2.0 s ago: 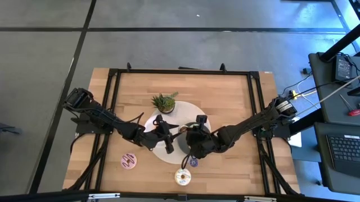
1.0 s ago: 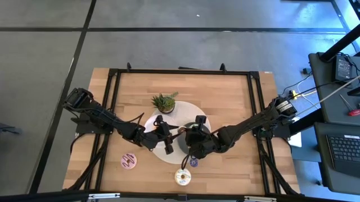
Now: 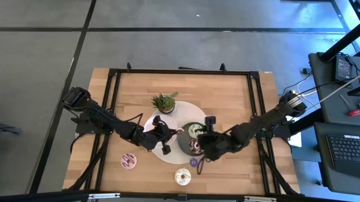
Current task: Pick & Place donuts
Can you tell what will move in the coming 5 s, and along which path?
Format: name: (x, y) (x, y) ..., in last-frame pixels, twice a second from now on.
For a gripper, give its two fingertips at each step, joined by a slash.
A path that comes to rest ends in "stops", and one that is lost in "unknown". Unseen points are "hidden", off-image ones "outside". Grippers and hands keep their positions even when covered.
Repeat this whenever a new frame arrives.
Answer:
small brown sprinkled donut: (179, 131) (172, 133) (164, 135) (159, 137) stops
robot's left gripper: (178, 131)/(178, 131) (161, 140)/(161, 140) (159, 139)/(159, 140) (159, 139)/(160, 139) (159, 138)/(160, 140) (158, 137)/(161, 141) (154, 135)/(156, 138) (149, 142)/(151, 145) (134, 156)/(137, 159) (125, 155)/(128, 158) (123, 157)/(127, 159)
robot's right gripper: (197, 136)/(197, 129) (205, 138)/(206, 131) (204, 139)/(204, 132) (204, 139)/(204, 132) (204, 139)/(204, 132) (204, 139)/(204, 132) (204, 139)/(204, 132) (203, 139)/(204, 132) (201, 140)/(201, 133) stops

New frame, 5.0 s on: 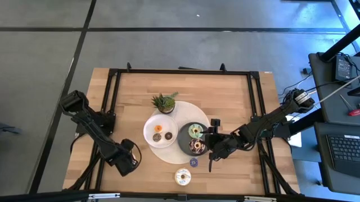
pink striped donut: hidden hidden hidden (160, 133) (164, 129) (169, 124) (180, 127) (191, 130) (201, 137) (195, 140) (186, 143)
robot's left gripper: (123, 157)/(127, 159) (125, 158)/(126, 159) (134, 154)/(134, 154) (158, 127)/(159, 127) (165, 120)/(165, 120) (166, 121)/(166, 121) (166, 121)/(166, 121) (161, 127)/(164, 131) stops
robot's right gripper: (200, 140)/(200, 133) (200, 140)/(200, 133) (199, 140)/(200, 133) (185, 142)/(186, 134) (174, 136)/(176, 129) (171, 134)/(173, 127) (172, 129)/(172, 129) (188, 129)/(188, 129) (209, 143)/(209, 143) (199, 137)/(199, 137) (189, 145)/(189, 145)

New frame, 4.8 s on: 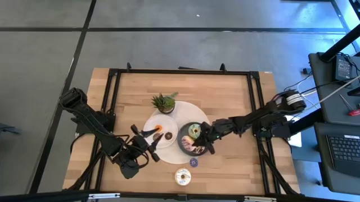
pink striped donut: (188, 143) (183, 144) (184, 142) (184, 142) (184, 142) (184, 141) (184, 141) (185, 140) (186, 138) (187, 136) (187, 135)
robot's left gripper: (160, 128)/(163, 133) (160, 129)/(164, 134) (160, 129)/(164, 134) (161, 129)/(164, 134) (161, 129)/(164, 134) (161, 130)/(165, 135) (161, 130)/(165, 135) (161, 130)/(165, 135) (162, 129)/(166, 134) (167, 131)/(170, 136) (167, 131)/(170, 136)
robot's right gripper: (192, 145)/(192, 145) (187, 146)/(187, 146) (188, 144)/(188, 143) (188, 144)/(189, 143) (188, 144)/(189, 142) (188, 143)/(189, 140) (188, 143)/(188, 140) (190, 142)/(190, 138) (191, 140)/(192, 136) (195, 136)/(195, 133) (195, 133)/(195, 129)

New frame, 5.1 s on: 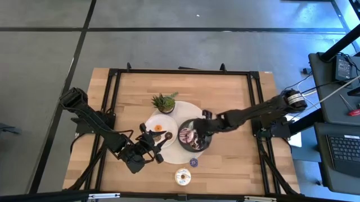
white sprinkled donut: (183, 177) (183, 177) (183, 177) (183, 177) (183, 177) (183, 177) (186, 173) (196, 151) (203, 138) (205, 134) (205, 135)
robot's left gripper: (167, 131)/(170, 136) (167, 131)/(170, 137) (169, 133)/(171, 139) (169, 135)/(172, 140) (169, 135)/(172, 141) (169, 135)/(172, 141) (169, 136)/(172, 141) stops
robot's right gripper: (195, 133)/(195, 129) (191, 155)/(189, 150) (186, 169)/(184, 165) (186, 175)/(184, 170) (183, 176)/(180, 168) (183, 175)/(181, 168) (184, 172)/(183, 170) (196, 149)/(196, 147) (204, 132)/(204, 130) stops

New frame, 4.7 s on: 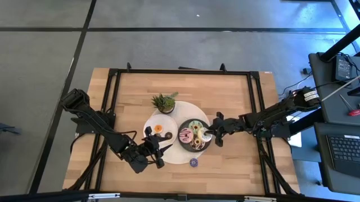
robot's left gripper: (170, 138)/(173, 144) (170, 138)/(173, 144) (170, 138)/(173, 144) (170, 138)/(173, 144) (171, 142)/(173, 148) (184, 149)/(185, 155) (192, 156)/(193, 161) (192, 159)/(193, 164) stops

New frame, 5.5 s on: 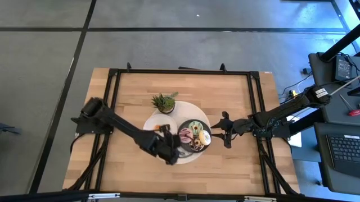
small purple donut: (181, 152) hidden hidden hidden hidden hidden hidden hidden (167, 125) stops
robot's left gripper: (177, 142)/(177, 143) (167, 123)/(167, 124) (167, 125)/(168, 125) (167, 125)/(168, 126) (167, 125)/(168, 126) (167, 123)/(169, 127) (166, 119)/(168, 122) (163, 124)/(164, 128) (158, 134)/(156, 138) (149, 126)/(147, 130) (144, 121)/(142, 125)
robot's right gripper: (211, 135)/(211, 128) (211, 135)/(211, 128) (211, 134)/(211, 127) (211, 134)/(211, 127) (211, 134)/(211, 127) (211, 134)/(211, 127) (211, 134)/(211, 127) (212, 134)/(211, 128) (218, 129)/(218, 123) (223, 124)/(222, 118) (227, 124)/(226, 117)

